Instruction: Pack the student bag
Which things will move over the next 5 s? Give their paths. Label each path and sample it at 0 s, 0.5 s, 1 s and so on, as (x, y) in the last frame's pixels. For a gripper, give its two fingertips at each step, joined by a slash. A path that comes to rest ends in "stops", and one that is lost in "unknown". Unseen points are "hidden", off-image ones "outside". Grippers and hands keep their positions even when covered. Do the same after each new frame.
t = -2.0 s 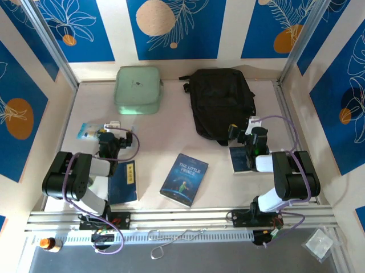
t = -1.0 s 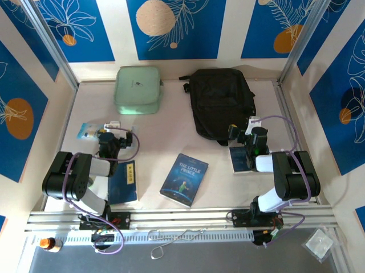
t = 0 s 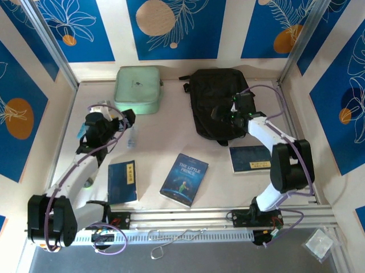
black backpack: (220, 104) (209, 107) (197, 110) (197, 110) (197, 110) (192, 112) (192, 114) (192, 115) stops
left gripper: (132, 112)/(134, 118) (146, 115)/(147, 122) (160, 119)/(161, 126) (175, 126)/(173, 133) (180, 133)/(177, 138) (175, 129)/(172, 135) (193, 134)/(189, 139) (200, 137)/(196, 142) (200, 145)/(197, 148) (202, 145)/(200, 147) (207, 141)/(204, 144)
right gripper: (213, 111)/(217, 120) (193, 117)/(202, 126) (172, 122)/(187, 131) (198, 116)/(209, 125) (207, 130)/(213, 136) (197, 135)/(205, 141) (203, 141)/(206, 144) (205, 138)/(209, 143) (211, 135)/(215, 140) (212, 138)/(214, 142) (212, 138)/(214, 142)

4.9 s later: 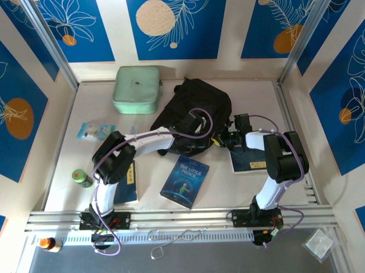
left gripper: (206, 142)/(204, 144) (209, 140)/(207, 143) (209, 140)/(208, 143) (210, 139)/(208, 142) (210, 138)/(208, 141) (209, 138)/(208, 141) (206, 139)/(204, 142) (202, 141)/(200, 144) (198, 142)/(195, 145) (202, 138)/(200, 142) (206, 137)/(203, 141)

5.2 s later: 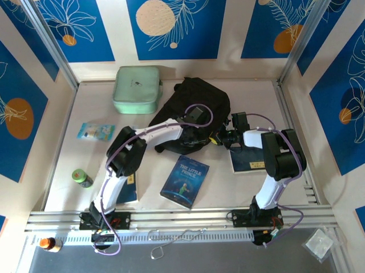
black backpack: (191, 115) (191, 115) (190, 115) (191, 114) (192, 112) (194, 111) (199, 108) (201, 107) (202, 107) (201, 106) (198, 106)
left gripper: (206, 138)/(204, 142) (208, 138)/(206, 141) (207, 138)/(205, 141) (200, 140)/(199, 141) (191, 142)/(189, 143) (187, 140)/(186, 142) (193, 133)/(192, 135) (203, 134)/(202, 136) (197, 135)/(196, 137) (185, 136)/(184, 138) (187, 136)/(186, 138)
right gripper: (209, 137)/(212, 140) (209, 137)/(212, 140) (208, 137)/(211, 140) (208, 136)/(211, 139) (209, 133)/(212, 136) (211, 129)/(215, 134) (216, 120)/(224, 133) (213, 131)/(219, 146) (209, 133)/(213, 143) (214, 132)/(217, 136) (216, 128)/(219, 133)

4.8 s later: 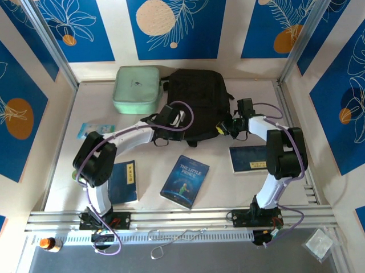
black backpack: (198, 105) (198, 107) (198, 108) (199, 108) (199, 109) (200, 109) (201, 109) (204, 109) (209, 110) (202, 104) (203, 104)
left gripper: (184, 136)/(182, 138) (193, 138)/(192, 139) (199, 139)/(198, 141) (194, 140)/(193, 142) (189, 141)/(188, 143) (185, 139)/(184, 141) (182, 136)/(181, 137) (180, 128)/(179, 130) (182, 121)/(181, 122) (173, 114)/(172, 121) (166, 124)/(164, 133)
right gripper: (217, 127)/(219, 131) (215, 129)/(220, 138) (214, 130)/(220, 142) (214, 132)/(218, 140) (213, 133)/(216, 138) (214, 133)/(216, 137) (216, 133)/(218, 137) (218, 134)/(221, 138) (221, 134)/(224, 138) (206, 127)/(211, 135) (205, 136)/(216, 146)

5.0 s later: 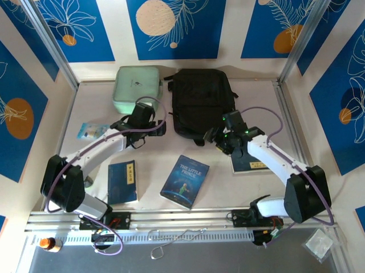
blue Little Prince book: (185, 182) (184, 182) (183, 174) (182, 170) (181, 171) (180, 170) (178, 168) (177, 167) (177, 167) (179, 165) (179, 163)
left gripper: (166, 124)/(164, 133) (161, 123)/(160, 131) (159, 124)/(157, 133) (164, 141)/(164, 149) (164, 153)/(162, 160) (164, 155)/(162, 162) (165, 153)/(162, 160) (165, 155)/(161, 163) (167, 156)/(162, 165) (168, 155)/(165, 161) (171, 154)/(168, 160)
right gripper: (205, 136)/(216, 146) (188, 154)/(201, 160) (168, 149)/(181, 152) (179, 149)/(186, 151) (185, 156)/(189, 159) (188, 158)/(191, 162) stops

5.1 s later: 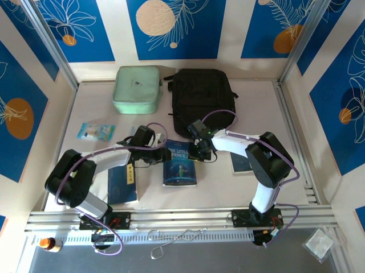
black backpack: (203, 104) (203, 104) (203, 104) (203, 104) (203, 104) (203, 104) (202, 104) (199, 108) (196, 112) stops
blue Little Prince book: (179, 163) (176, 155) (177, 120) (183, 102) (194, 102) (208, 105) (220, 108) (223, 115) (225, 121) (239, 118) (243, 119)
left gripper: (172, 154)/(168, 160) (169, 148)/(167, 152) (168, 115)/(165, 119) (173, 101)/(171, 105) (178, 102)/(176, 107) (184, 106)/(182, 112) (190, 112)/(187, 119) (195, 127)/(192, 132) (200, 141)/(196, 145) (209, 144)/(205, 147) (210, 147)/(206, 149)
right gripper: (189, 156)/(192, 160) (187, 145)/(197, 152) (200, 124)/(209, 135) (196, 111)/(198, 129) (203, 111)/(206, 125) (216, 111)/(219, 120) (227, 112)/(230, 117) (230, 116)/(232, 121) (232, 121)/(235, 125) (245, 119)/(247, 123) (249, 120)/(252, 124)

